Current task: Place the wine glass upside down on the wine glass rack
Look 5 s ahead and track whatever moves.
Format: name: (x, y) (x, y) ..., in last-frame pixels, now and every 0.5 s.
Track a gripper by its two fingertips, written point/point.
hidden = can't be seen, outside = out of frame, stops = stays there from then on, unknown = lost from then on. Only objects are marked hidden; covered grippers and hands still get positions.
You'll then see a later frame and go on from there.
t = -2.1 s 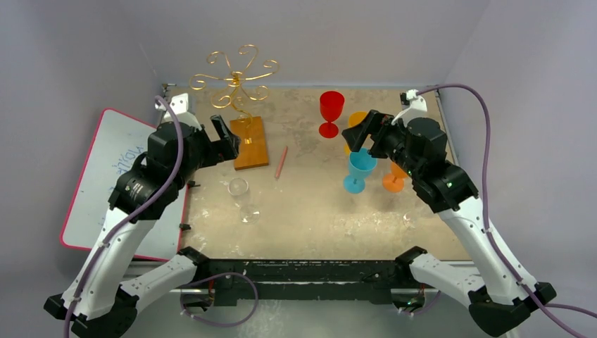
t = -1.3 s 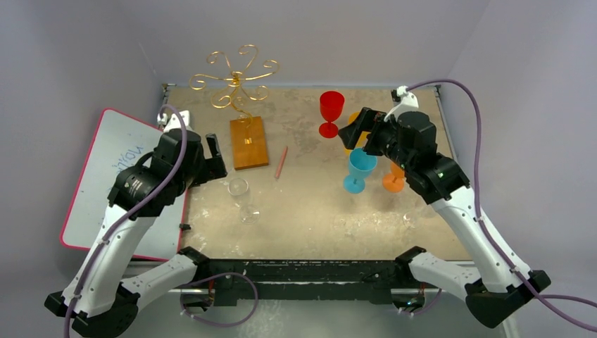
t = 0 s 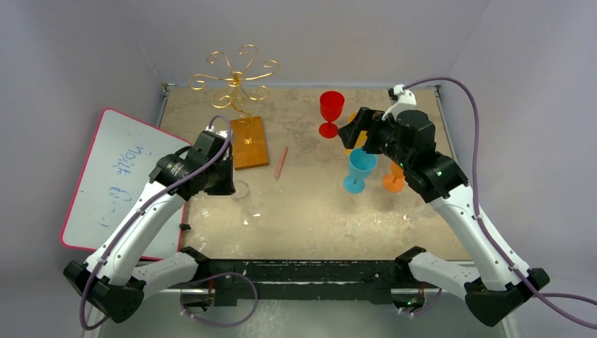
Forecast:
clear wine glass: (244, 201) (246, 196) (249, 190) (252, 183) (261, 183) (267, 182) (271, 183) (275, 183) (283, 177) (293, 168) (287, 163)
robot's left gripper: (230, 190)/(233, 190) (229, 185)/(230, 185) (225, 177)/(226, 177) (228, 175)/(230, 175) (238, 175)/(240, 175) (242, 170)/(243, 170) (244, 172)/(245, 172) (250, 173)/(251, 173) (251, 161)/(256, 161) (225, 149)/(246, 148) (207, 148)/(231, 152)
robot's right gripper: (340, 130)/(367, 132) (345, 129)/(370, 127) (324, 135)/(343, 119) (301, 185)/(305, 159) (302, 207)/(299, 189) (311, 201)/(308, 182) (315, 204)/(313, 186) (315, 198)/(314, 187) (313, 203)/(313, 202) (314, 200)/(314, 199) (301, 203)/(301, 202)

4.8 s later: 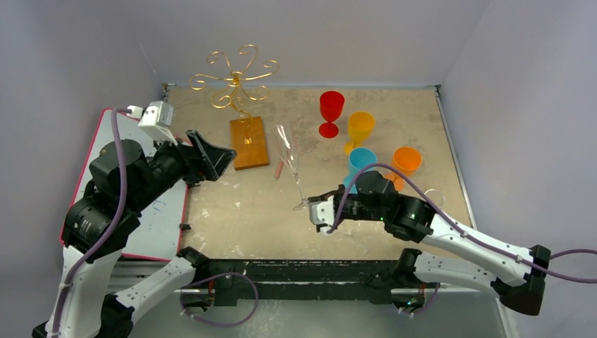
clear wine glass: (291, 161) (280, 168) (264, 169) (261, 166) (258, 166) (251, 167) (226, 152) (199, 123) (186, 91) (183, 60) (198, 45)
robot's left gripper: (212, 149)/(235, 151) (210, 152)/(232, 159) (233, 165)/(248, 172) (249, 167)/(257, 170) (255, 167)/(255, 167) (249, 167)/(250, 167) (225, 155)/(226, 155) (187, 124)/(188, 123) (181, 87)/(183, 86) (180, 55)/(181, 53) (204, 32)/(205, 31)
robot's right gripper: (307, 201)/(307, 200) (280, 194)/(281, 193) (267, 182)/(267, 181) (262, 172)/(262, 172) (260, 174)/(260, 174) (264, 175)/(271, 170) (280, 172)/(290, 162) (294, 173)/(305, 161) (305, 175)/(317, 161) (313, 174)/(325, 159) (321, 172)/(332, 156)

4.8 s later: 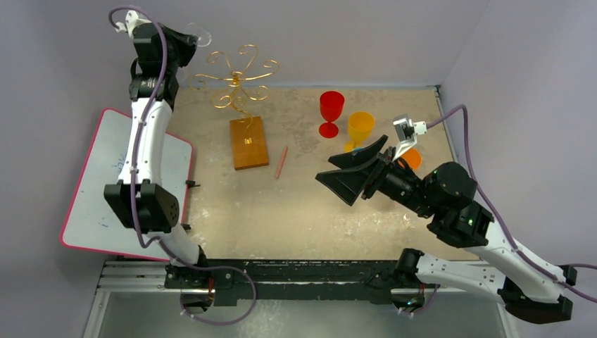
clear wine glass: (191, 47) (212, 40) (227, 39) (231, 46) (232, 50) (237, 50) (241, 49) (244, 50) (247, 51) (244, 49) (242, 52)
robot's left gripper: (194, 38)/(195, 37) (219, 29)/(219, 28) (226, 32)/(227, 31) (229, 40)/(229, 39) (230, 44)/(230, 43) (232, 46)/(232, 45) (240, 44)/(241, 42) (244, 44)/(244, 43) (247, 45)/(247, 44) (244, 40)/(244, 39) (241, 48)/(241, 47)
robot's right gripper: (317, 173)/(329, 157) (322, 171)/(333, 155) (327, 170)/(339, 154) (330, 167)/(343, 153) (333, 167)/(346, 153) (333, 167)/(346, 152) (334, 166)/(347, 151) (334, 165)/(348, 150) (336, 165)/(350, 150) (339, 164)/(353, 149) (342, 165)/(355, 149)

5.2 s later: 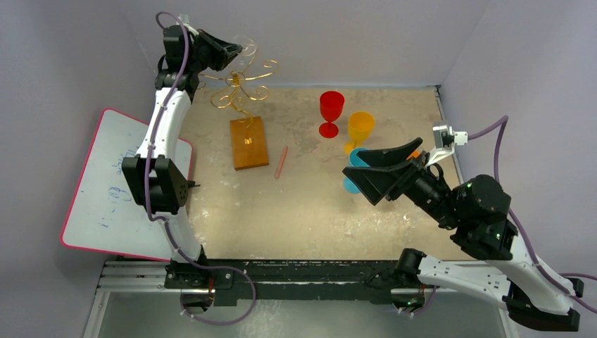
robot's left gripper: (240, 48)/(240, 47) (238, 51)/(239, 50) (235, 52)/(237, 48) (229, 54)/(233, 49) (214, 53)/(226, 39) (190, 71)/(210, 59) (198, 131)/(219, 122) (227, 150)/(245, 149) (233, 149)/(250, 149) stops
robot's right gripper: (342, 166)/(355, 151) (343, 167)/(357, 152) (342, 168)/(356, 154) (331, 168)/(349, 155) (324, 162)/(347, 155) (318, 159)/(350, 155) (336, 149)/(363, 146) (347, 152)/(357, 150) (348, 158)/(355, 157) stops

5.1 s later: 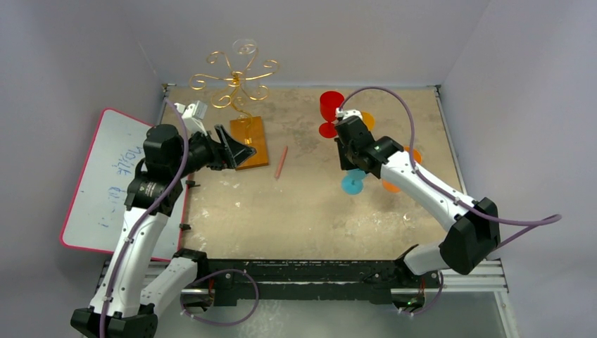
blue wine glass: (357, 172) (349, 163) (326, 160) (306, 159) (294, 164) (284, 167) (278, 167) (277, 167) (275, 163) (264, 153) (234, 124)
robot's left gripper: (238, 150)/(254, 149) (245, 145)/(259, 144) (241, 137)/(256, 140) (238, 143)/(255, 165) (241, 159)/(251, 187) (246, 168)/(251, 198) (249, 177)/(252, 199) (250, 190)/(250, 193) (249, 192)/(250, 194) (246, 187)/(246, 189) (241, 172)/(241, 174)
robot's right gripper: (347, 161)/(347, 161) (341, 153)/(341, 153) (323, 156)/(323, 156) (315, 151)/(315, 151) (308, 158)/(308, 158) (299, 156)/(299, 156) (295, 155)/(295, 154) (294, 153)/(294, 152) (293, 150)/(294, 142) (296, 149)/(301, 134) (297, 148)/(305, 133)

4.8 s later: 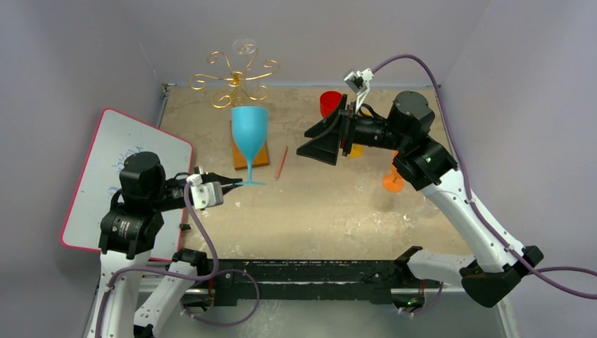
blue wine glass: (249, 140) (201, 91) (158, 55) (163, 56) (183, 67) (194, 75) (206, 75) (211, 72) (216, 67) stops
robot's left gripper: (243, 180)/(244, 182) (227, 140)/(229, 142) (193, 70)/(195, 70) (184, 56)/(185, 55) (201, 59)/(201, 58) (206, 63)/(207, 62) (214, 65)/(215, 64) (218, 61)/(218, 60) (221, 56)/(221, 55) (220, 52)/(221, 51) (218, 52)/(218, 51)
robot's right gripper: (297, 149)/(304, 133) (300, 149)/(309, 134) (305, 158)/(315, 142) (310, 165)/(320, 148) (314, 169)/(324, 151) (316, 169)/(329, 152) (317, 164)/(333, 148) (318, 162)/(334, 147) (322, 160)/(338, 145) stops

